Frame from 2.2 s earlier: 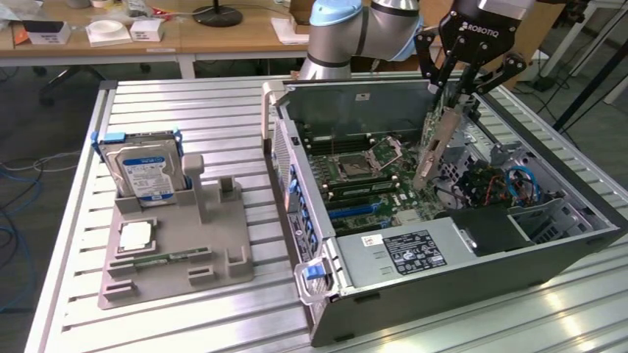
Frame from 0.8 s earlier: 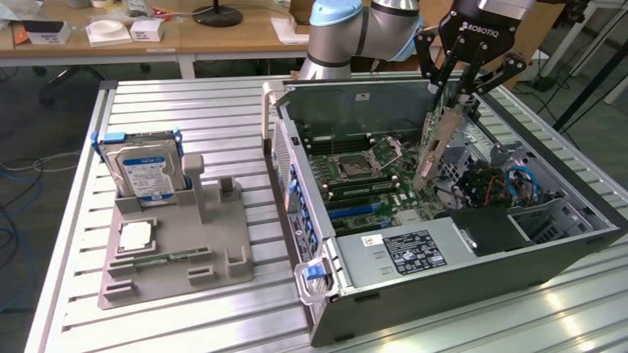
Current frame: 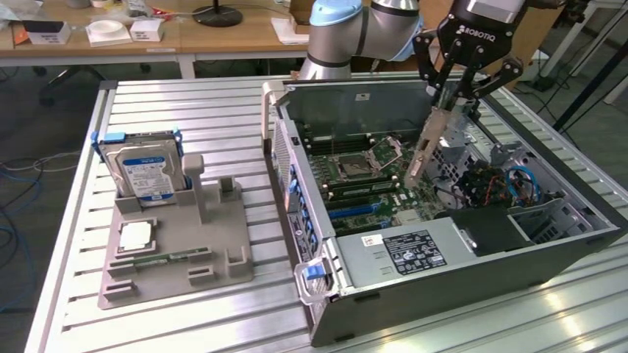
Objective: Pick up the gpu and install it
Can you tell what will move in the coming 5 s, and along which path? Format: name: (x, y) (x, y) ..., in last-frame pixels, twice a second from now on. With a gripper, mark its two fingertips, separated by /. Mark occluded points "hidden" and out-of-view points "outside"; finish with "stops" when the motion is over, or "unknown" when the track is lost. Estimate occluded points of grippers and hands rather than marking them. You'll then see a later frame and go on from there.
graphics card with metal bracket: (430, 139) (426, 140) (422, 140) (418, 140) (416, 140) (414, 141) (412, 141) (410, 141) (408, 141) (404, 141) (402, 142)
gripper: (431, 114)/(442, 118) (429, 116)/(440, 121) (428, 118)/(439, 123) (427, 121)/(437, 126) (425, 124)/(435, 129) (423, 124)/(433, 130) (422, 124)/(432, 130) (421, 126)/(431, 131) (420, 128)/(429, 134) (419, 131)/(427, 137) (418, 133)/(425, 140)

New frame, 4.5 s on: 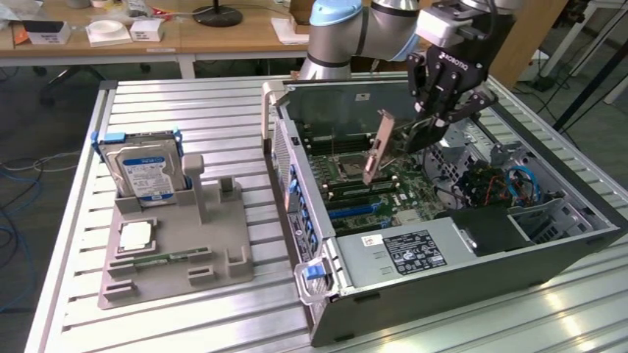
graphics card with metal bracket: (404, 141) (402, 142) (399, 143) (396, 146) (393, 149) (391, 151) (389, 153) (387, 155) (385, 159) (383, 164) (383, 164)
gripper: (419, 131)/(427, 137) (418, 133)/(425, 140) (416, 136)/(423, 143) (413, 140)/(419, 147) (410, 143)/(416, 150) (408, 146)/(414, 153) (406, 149)/(412, 155) (405, 151)/(410, 158) (402, 155)/(407, 162) (400, 159)/(404, 166) (399, 161)/(403, 167)

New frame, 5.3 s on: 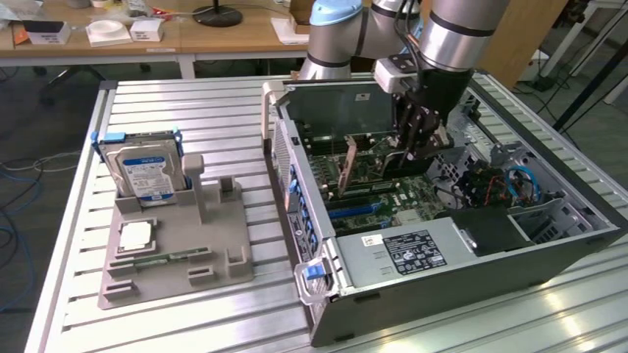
graphics card with metal bracket: (383, 165) (382, 166) (381, 168) (380, 170) (379, 172) (377, 175) (374, 178) (372, 182) (369, 185) (365, 188) (362, 191)
gripper: (399, 161)/(403, 168) (397, 163)/(402, 170) (395, 166)/(399, 173) (395, 166)/(399, 173) (394, 168)/(398, 175) (392, 172)/(395, 179) (388, 176)/(392, 183) (386, 177)/(390, 184) (378, 179)/(382, 186) (369, 183)/(373, 190) (366, 187)/(369, 194)

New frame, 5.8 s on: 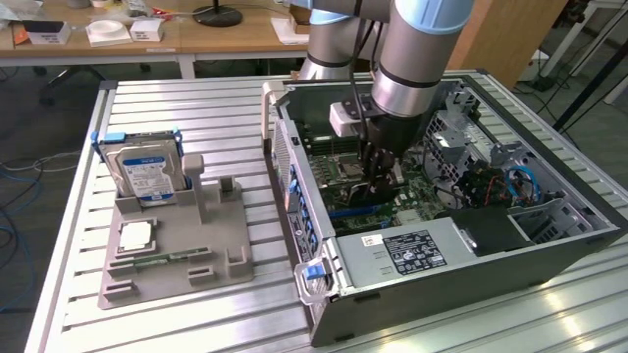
gripper: (365, 191)/(369, 199) (364, 192)/(367, 199) (363, 193)/(366, 200) (362, 193)/(365, 200) (362, 193)/(365, 200) (362, 193)/(365, 201) (361, 194)/(365, 202) (361, 195)/(365, 202) (361, 195)/(364, 203) (357, 197)/(364, 213) (357, 194)/(366, 215)

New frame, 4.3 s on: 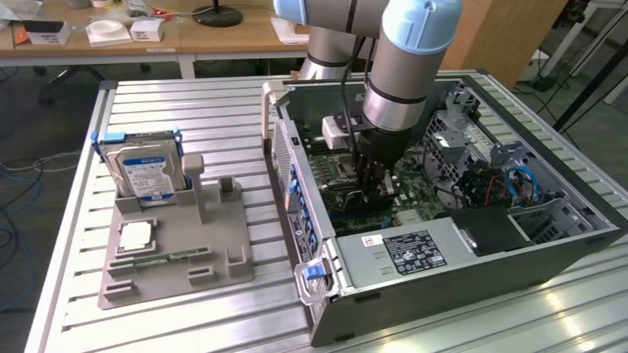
gripper: (359, 201)/(363, 209) (357, 195)/(365, 214) (357, 194)/(366, 215) (357, 193)/(366, 214) (358, 189)/(368, 210) (360, 183)/(370, 204) (361, 178)/(372, 200) (362, 178)/(372, 199) (364, 183)/(369, 195) (366, 188)/(367, 190) (365, 190)/(366, 190)

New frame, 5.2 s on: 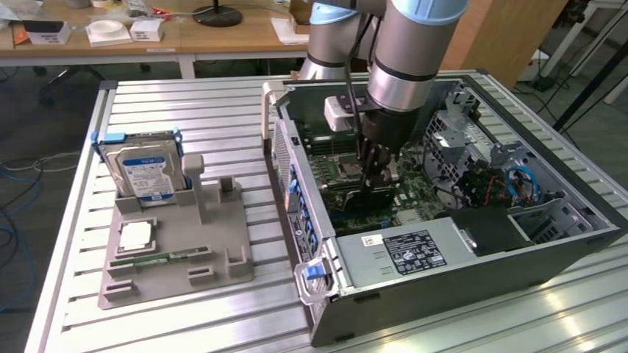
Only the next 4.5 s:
gripper: (365, 192)/(365, 192) (363, 195)/(363, 195) (365, 189)/(365, 189) (364, 181)/(364, 181) (364, 180)/(364, 180) (364, 180)/(364, 180) (364, 180)/(364, 180) (363, 180)/(363, 180) (353, 181)/(353, 182) (340, 183)/(340, 183)

